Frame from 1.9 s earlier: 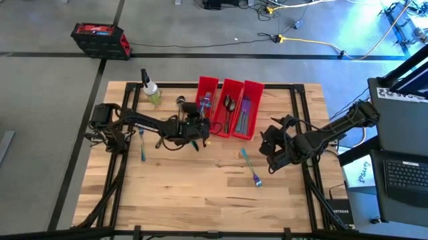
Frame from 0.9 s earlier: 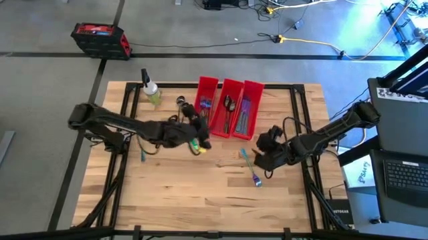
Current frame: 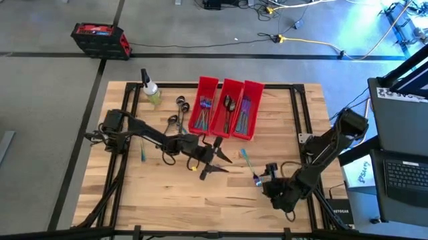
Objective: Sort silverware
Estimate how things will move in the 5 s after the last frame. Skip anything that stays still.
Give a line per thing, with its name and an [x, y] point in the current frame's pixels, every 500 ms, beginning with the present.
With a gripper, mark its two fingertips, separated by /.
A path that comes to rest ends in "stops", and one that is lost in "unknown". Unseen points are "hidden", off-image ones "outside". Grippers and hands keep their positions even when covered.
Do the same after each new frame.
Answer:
iridescent fork: [251, 167] [251, 167] [249, 161] [243, 169] [241, 163] [241, 158] [238, 158] stops
robot's left gripper: [232, 163]/[229, 171] [235, 158]/[233, 166] [235, 158]/[233, 166] [233, 148]/[231, 157] [222, 136]/[219, 146] [222, 141]/[218, 157] [229, 144]/[227, 158] [233, 145]/[231, 159] [233, 146]/[231, 158] [232, 149]/[231, 155] [232, 152]/[232, 153]
robot's right gripper: [262, 192]/[259, 177] [259, 188]/[257, 178] [257, 178]/[257, 177] [252, 181]/[252, 181] [257, 174]/[257, 174] [257, 169]/[257, 169] [252, 173]/[252, 173] [248, 172]/[248, 172] stops

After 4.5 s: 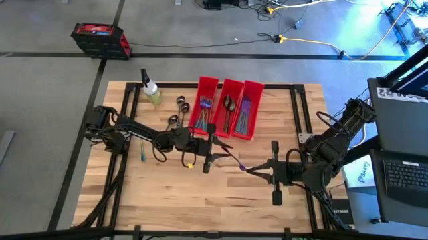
iridescent fork: [235, 159] [235, 159] [235, 159] [238, 154] [240, 144] [230, 120] [207, 88] [193, 71] [200, 72] [206, 78] [201, 86]
robot's left gripper: [232, 149]/[231, 155] [232, 152]/[232, 153] [231, 153]/[231, 153] [232, 150]/[232, 150] [231, 149]/[231, 149] [223, 121]/[223, 121] [198, 92]/[198, 92] [179, 86]/[179, 86] [191, 85]/[191, 85] [191, 83]/[191, 83] [187, 90]/[187, 90]
robot's right gripper: [247, 171]/[247, 171] [247, 171]/[247, 171] [248, 168]/[248, 168] [251, 175]/[251, 161] [258, 151]/[263, 132] [264, 157]/[268, 139] [266, 168]/[269, 152] [264, 172]/[266, 156] [265, 174]/[266, 158] stops

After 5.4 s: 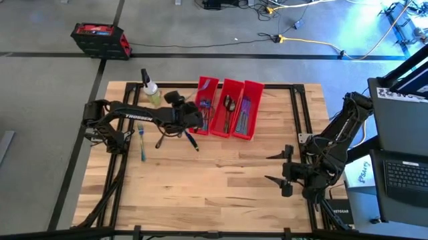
iridescent fork: [203, 114] [203, 114] [203, 114] [207, 115] [210, 116] [210, 116] [210, 116] [210, 116] [210, 116] [212, 116] [215, 116]
iridescent fork: [197, 92] [202, 102] [202, 105] [196, 108] stops
red bin of forks: [204, 105] [204, 105] [204, 105] [206, 107] [208, 108] [209, 108] [209, 108] [209, 108] [209, 108] [212, 108] [214, 108]
red bin of knives: [248, 110] [248, 110] [248, 110] [251, 110] [253, 109] [253, 109] [253, 109] [253, 109] [253, 109] [253, 109] [257, 109]
robot's left gripper: [183, 99]/[183, 99] [187, 109]/[187, 109] [187, 116]/[187, 117] [190, 117]/[193, 120] [194, 112]/[199, 117] [184, 107]/[189, 111] [186, 111]/[189, 112] [194, 107]/[198, 108] [186, 106]/[194, 108] [190, 106]/[198, 109] [187, 103]/[195, 107]
robot's right gripper: [265, 176]/[266, 159] [265, 176]/[266, 159] [265, 175]/[266, 159] [265, 175]/[266, 159] [263, 174]/[265, 158] [259, 169]/[262, 152] stops

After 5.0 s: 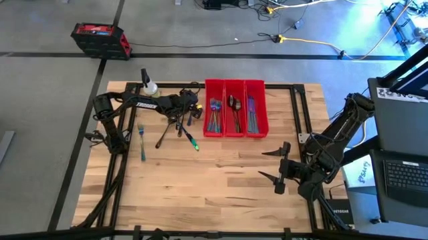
robot's left gripper: [187, 103]/[195, 107] [188, 104]/[196, 107] [189, 104]/[194, 107] [190, 105]/[193, 106] [193, 107]/[193, 107] stops

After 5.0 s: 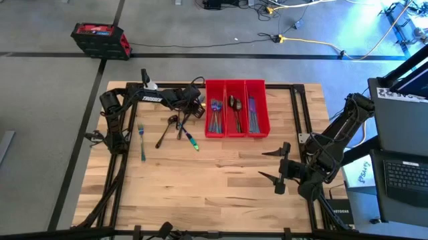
iridescent fork: [193, 110] [193, 110] [193, 110] [192, 107] [198, 106] [206, 105] [214, 104] [217, 110] [216, 112] stops
robot's left gripper: [194, 107]/[196, 109] [195, 107]/[197, 108] [195, 106]/[195, 106] [194, 103]/[194, 104] [197, 91]/[197, 91] [210, 92]/[210, 92] [219, 88]/[219, 88] [218, 101]/[218, 101] [214, 101]/[215, 101] [213, 92]/[218, 95] [187, 103]/[189, 109]
robot's right gripper: [259, 172]/[262, 155] [259, 172]/[262, 155] [259, 171]/[262, 155] [259, 171]/[262, 155] [259, 172]/[262, 155] [259, 175]/[261, 159] [260, 176]/[261, 159] [260, 175]/[261, 159] [260, 176]/[261, 159] [260, 176]/[261, 160] [246, 169]/[248, 154]

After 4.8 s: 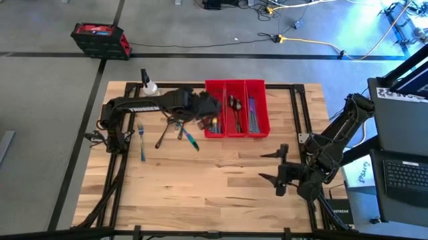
iridescent fork: [215, 116] [215, 116] [215, 116] [215, 116] [215, 116] [215, 116] [211, 115] [205, 114] stops
iridescent fork: [213, 114] [213, 114] [213, 114] [213, 114] [213, 114] [213, 114] [209, 114] [203, 113] stops
red bin of forks: [215, 109] [215, 109] [215, 109] [215, 109] [215, 109] [214, 109] [209, 108] [203, 107] stops
robot's left gripper: [199, 100]/[202, 105] [180, 115]/[182, 119] [182, 138]/[182, 140] [177, 144]/[177, 144] [177, 147]/[177, 147] [178, 146]/[178, 146] [178, 146]/[178, 146] [178, 145]/[178, 145] stops
robot's right gripper: [259, 173]/[260, 157] [227, 161]/[228, 154] [200, 161]/[200, 161] [188, 143]/[188, 143] [192, 139]/[192, 139] [192, 133]/[192, 133] [192, 142]/[192, 142] [193, 142]/[193, 142] [194, 143]/[194, 143] [191, 138]/[191, 138] [186, 112]/[186, 112]

